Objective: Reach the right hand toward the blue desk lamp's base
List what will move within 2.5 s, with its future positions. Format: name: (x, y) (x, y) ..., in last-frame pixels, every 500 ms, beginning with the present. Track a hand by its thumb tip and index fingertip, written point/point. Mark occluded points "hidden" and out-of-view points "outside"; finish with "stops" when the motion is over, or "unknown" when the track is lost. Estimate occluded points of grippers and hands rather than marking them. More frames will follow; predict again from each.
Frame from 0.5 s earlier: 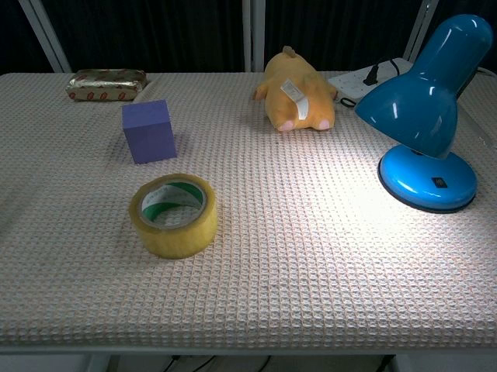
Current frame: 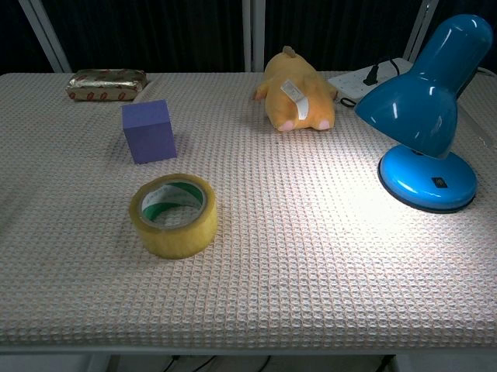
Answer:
right robot hand: outside outside outside (495, 221)/(450, 167) (488, 231)/(436, 180) (483, 228)/(433, 178)

